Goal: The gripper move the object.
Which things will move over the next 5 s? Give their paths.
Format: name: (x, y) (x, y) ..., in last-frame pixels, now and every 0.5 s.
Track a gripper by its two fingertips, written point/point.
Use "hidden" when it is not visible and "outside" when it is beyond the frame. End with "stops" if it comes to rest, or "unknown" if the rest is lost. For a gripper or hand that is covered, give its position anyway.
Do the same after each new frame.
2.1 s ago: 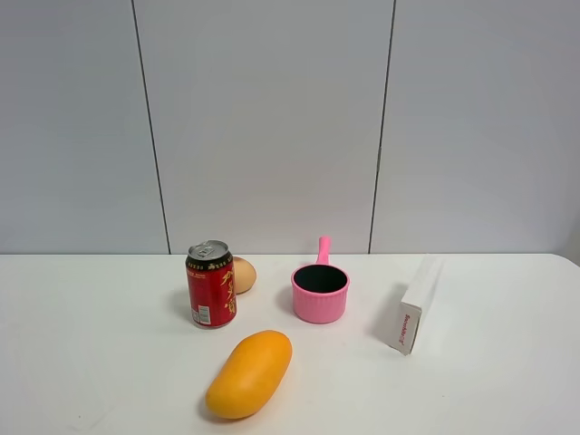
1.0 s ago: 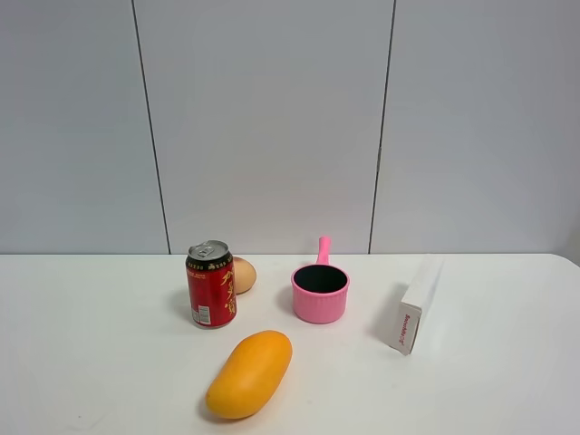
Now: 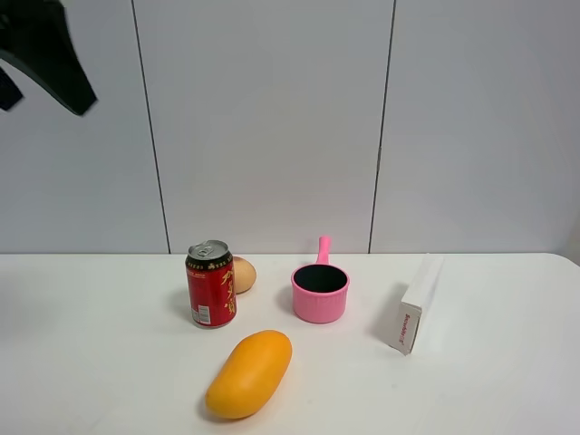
orange mango: (249, 374) (249, 374) (249, 374) (249, 374) (249, 374) (249, 374) (249, 374) (258, 289) (238, 165) (210, 113) (220, 166)
black robot gripper: (11, 107)/(85, 111) (86, 190)/(165, 200) (162, 273)/(245, 289) (222, 342)/(308, 364) (222, 354)/(300, 383) (220, 363)/(292, 397) (228, 364)/(284, 391) (244, 282)/(294, 306) (225, 160)/(271, 181) (200, 113)/(233, 128) (214, 175)/(232, 185)

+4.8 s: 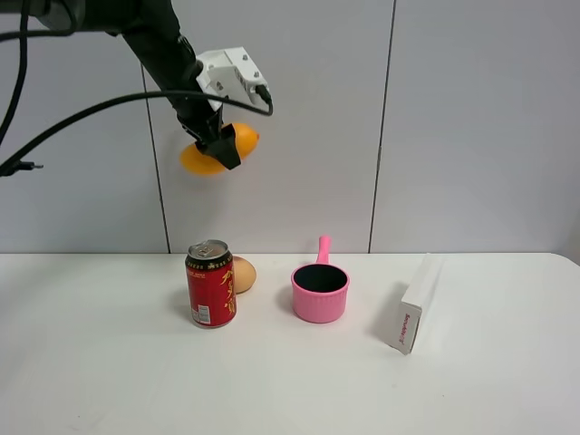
orange mango: (219, 149) (222, 203) (224, 216) (225, 229) (226, 236) (226, 236) (227, 236) (235, 249) (244, 249) stops
black robot gripper: (212, 157)/(233, 167) (217, 213)/(231, 223) (219, 225)/(233, 235) (222, 237)/(234, 247) (223, 243)/(235, 254) (223, 243)/(235, 255) (224, 242)/(236, 256) (225, 236)/(233, 255) (218, 180)/(231, 193) outside outside

